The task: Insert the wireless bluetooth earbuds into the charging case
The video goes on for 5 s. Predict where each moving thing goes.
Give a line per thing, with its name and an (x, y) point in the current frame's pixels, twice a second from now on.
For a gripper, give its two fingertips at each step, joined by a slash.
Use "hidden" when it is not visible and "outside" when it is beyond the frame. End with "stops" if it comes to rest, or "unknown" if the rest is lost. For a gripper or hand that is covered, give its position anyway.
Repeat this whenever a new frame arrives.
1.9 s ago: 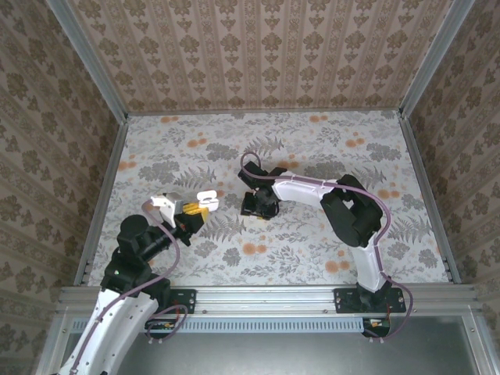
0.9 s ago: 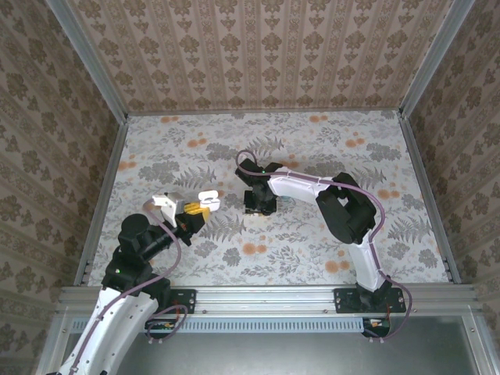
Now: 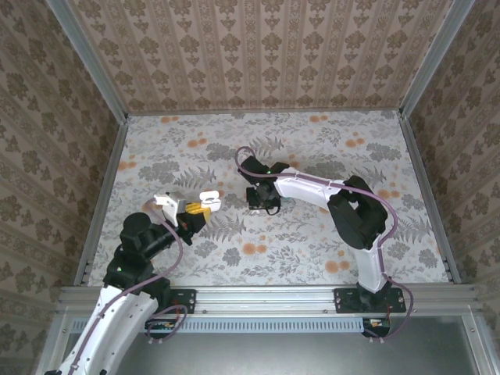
white charging case: (209, 202) (210, 202) (210, 202) (214, 201) (221, 200) (228, 198) (229, 197) (229, 196) hidden hidden hidden
robot's left gripper: (205, 206)/(207, 208) (205, 207)/(208, 208) (205, 207)/(208, 208) (207, 207)/(209, 209) (213, 205)/(215, 207) (222, 203)/(224, 205) stops
robot's right gripper: (255, 206)/(262, 205) (255, 209)/(262, 208) (255, 208)/(260, 208) (259, 203)/(262, 202) (261, 190)/(265, 188) (256, 183)/(259, 181) (236, 184)/(240, 180) (230, 188)/(233, 183) (226, 190)/(229, 186) (223, 195)/(227, 189) (221, 200)/(226, 191)

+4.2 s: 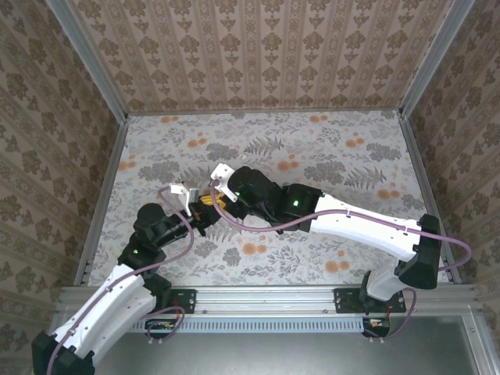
robot's left gripper: (223, 199)/(225, 201) (224, 200)/(225, 202) (223, 202)/(225, 203) (222, 201)/(224, 203) (222, 199)/(224, 201) (221, 200)/(223, 201) (221, 200)/(223, 202) (221, 202)/(223, 205) (217, 207)/(218, 210) stops
robot's right gripper: (225, 192)/(228, 188) (221, 199)/(225, 192) (221, 200)/(228, 189) (222, 196)/(232, 183) (221, 196)/(227, 191) (220, 199)/(223, 196) (224, 196)/(226, 194) (231, 186)/(235, 183) (244, 161)/(253, 159) (236, 157)/(246, 157) (240, 152)/(249, 154)

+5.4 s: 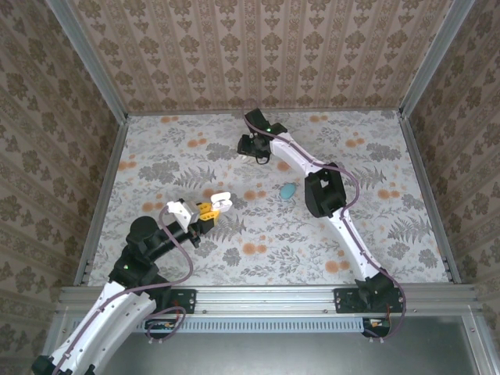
white earbud: (244, 158) (244, 158) hidden hidden hidden hidden hidden hidden hidden (270, 218) hidden
robot's right gripper: (242, 151)/(251, 152) (241, 152)/(250, 154) (240, 156)/(246, 157) (244, 167)/(248, 167) (255, 192)/(258, 192) (265, 220)/(270, 218) (268, 216)/(279, 213) (268, 228)/(277, 228) (270, 226)/(276, 225) (285, 211)/(291, 209) (271, 221)/(280, 221)

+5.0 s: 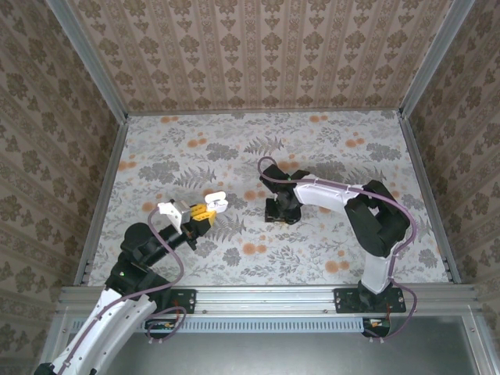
white charging case: (216, 203) (215, 203) (215, 204) (215, 204) (215, 205) (215, 205) (215, 205) (216, 204) (223, 196) (221, 191) (220, 185)
white earbud: (211, 205) (210, 205) (210, 206) (210, 207) (210, 207) (210, 207) (210, 207) (211, 206) (219, 198) (217, 192) (215, 187)
robot's left gripper: (210, 208)/(213, 211) (209, 209)/(211, 211) (209, 210)/(211, 212) (209, 211)/(211, 213) (209, 211)/(211, 213) (209, 211)/(212, 213) (209, 211)/(212, 214) (210, 210)/(212, 212) (218, 202)/(220, 204) (215, 194)/(217, 196) (213, 188)/(215, 191)
robot's right gripper: (271, 221)/(280, 221) (266, 220)/(275, 221) (261, 214)/(270, 215) (265, 213)/(275, 211) (258, 213)/(267, 211) (259, 214)/(267, 211) (263, 213)/(267, 211) (265, 202)/(267, 201) (247, 165)/(249, 164) (229, 170)/(231, 169) (226, 175)/(227, 173)

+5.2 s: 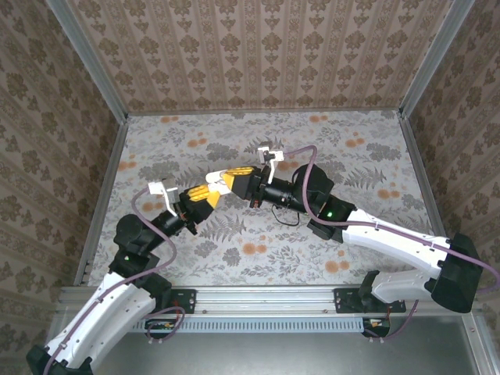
white charging case: (219, 183) (220, 183) (221, 184) (223, 185) (225, 187) (226, 188) (226, 190) (226, 193) (226, 196) (227, 198) (228, 200)
white earbud: (214, 185) (215, 186) (216, 186) (218, 188) (220, 189) (220, 190) (221, 192) (221, 195) (221, 197) (222, 199) (223, 201)
white earbud: (221, 178) (222, 179) (223, 180) (226, 182) (228, 185) (229, 187) (230, 189) (230, 193) (231, 196) (232, 198) (233, 200)
robot's left gripper: (215, 189)/(216, 191) (216, 189)/(217, 192) (216, 190)/(217, 192) (218, 191)/(219, 194) (219, 192)/(220, 195) (219, 193)/(220, 195) (218, 191)/(219, 194) (218, 192)/(219, 194) (219, 199)/(220, 202) (220, 205)/(222, 208) (222, 206)/(223, 209)
robot's right gripper: (225, 176)/(227, 175) (225, 177)/(226, 175) (225, 179)/(227, 177) (227, 183)/(229, 180) (231, 187)/(233, 184) (230, 191)/(234, 184) (232, 191)/(240, 182) (241, 185)/(250, 176) (240, 189)/(245, 183) (241, 199)/(248, 191) (235, 208)/(242, 199)

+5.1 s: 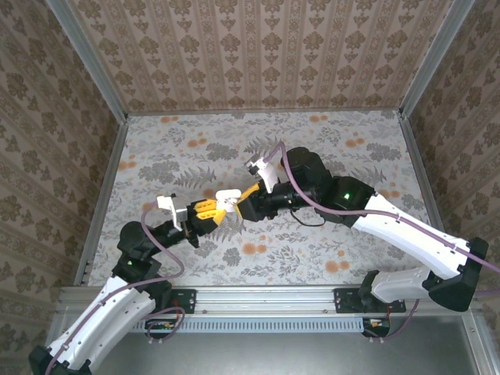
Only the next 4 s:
white charging case: (228, 201) (229, 202) (230, 203) (231, 204) (234, 206) (235, 207) (234, 200) (238, 205) (255, 213)
robot's left gripper: (222, 206)/(223, 209) (222, 206)/(224, 210) (223, 208)/(224, 211) (224, 209)/(225, 212) (228, 211)/(229, 214) (227, 208)/(228, 210) (225, 199)/(227, 201) (231, 204)/(233, 204) (258, 212)/(260, 212)
robot's right gripper: (234, 208)/(241, 199) (237, 206)/(241, 200) (238, 208)/(242, 202) (242, 211)/(249, 198) (241, 187)/(247, 185) (228, 197)/(233, 196) (251, 191)/(259, 188) (296, 197)/(318, 197) (326, 195)/(355, 201)

